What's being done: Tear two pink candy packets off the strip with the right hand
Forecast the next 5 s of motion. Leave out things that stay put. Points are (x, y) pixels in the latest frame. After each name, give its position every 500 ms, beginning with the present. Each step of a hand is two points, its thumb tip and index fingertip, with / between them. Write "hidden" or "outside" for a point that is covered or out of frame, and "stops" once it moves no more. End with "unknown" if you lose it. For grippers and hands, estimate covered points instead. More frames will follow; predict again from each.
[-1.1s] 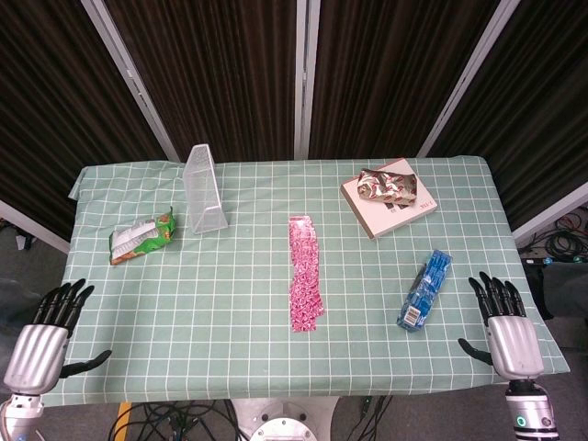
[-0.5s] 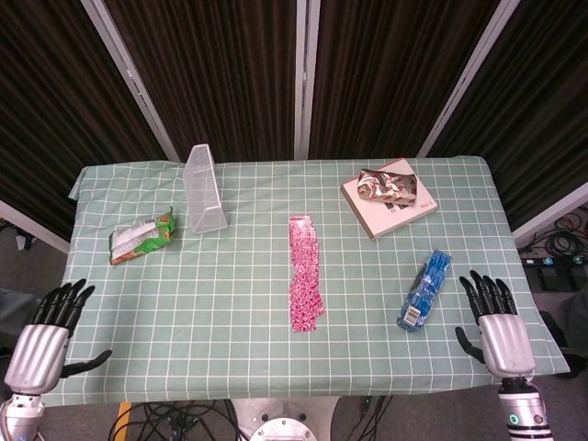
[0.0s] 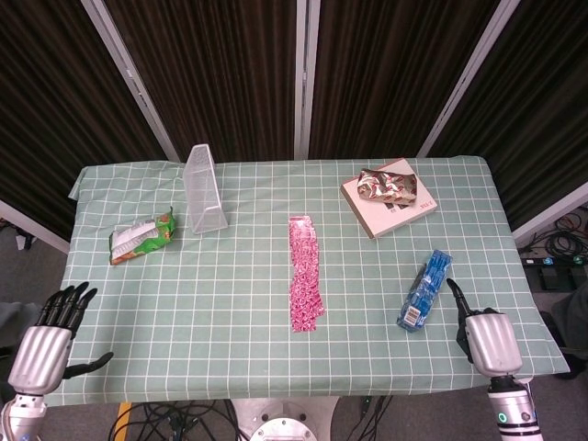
pink patterned packet: (303, 313) (303, 313) (303, 313) (303, 313) (303, 313) (312, 311) (331, 307) (349, 304) (360, 301) stops
pink patterned packet: (304, 308) (304, 308) (304, 308) (304, 308) (304, 308) (310, 308) (317, 306) stops
left hand: (112, 354)/(96, 289) (108, 353)/(92, 289) (100, 352)/(82, 287) (96, 351)/(76, 287) (93, 351)/(73, 286) (93, 351)/(73, 287) (97, 351)/(79, 287) (99, 351)/(81, 287) (98, 350)/(80, 286) (96, 351)/(76, 286) (93, 350)/(73, 286)
right hand: (458, 336)/(448, 279) (396, 347)/(371, 309) (354, 338)/(333, 307) (323, 331)/(311, 306) (316, 329)/(303, 305) (327, 328)/(312, 302) (342, 327)/(329, 300) (357, 325)/(343, 299) (362, 323)/(347, 297) (350, 326)/(336, 300) (340, 329)/(325, 303)

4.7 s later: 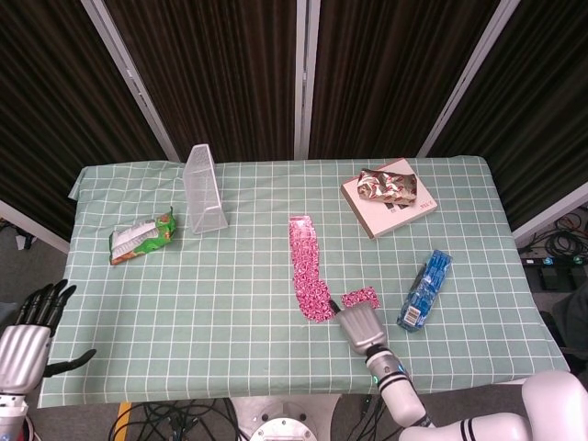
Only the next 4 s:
pink patterned packet: (318, 305) (315, 307) (313, 308) (313, 308) (305, 311) (291, 316) (277, 322) (262, 331) (262, 331)
left hand: (95, 351)/(75, 286) (92, 350)/(71, 286) (89, 350)/(67, 286) (88, 349)/(66, 286) (86, 349)/(65, 285) (84, 349)/(60, 285) (78, 349)/(53, 284) (73, 348)/(47, 284) (81, 348)/(57, 284)
right hand: (345, 327)/(331, 301) (336, 330)/(322, 304) (329, 334)/(314, 309) (329, 332)/(315, 305) (323, 333)/(309, 309) (311, 338)/(295, 313) (296, 345)/(279, 321) (280, 350)/(264, 326) (338, 312)/(320, 279)

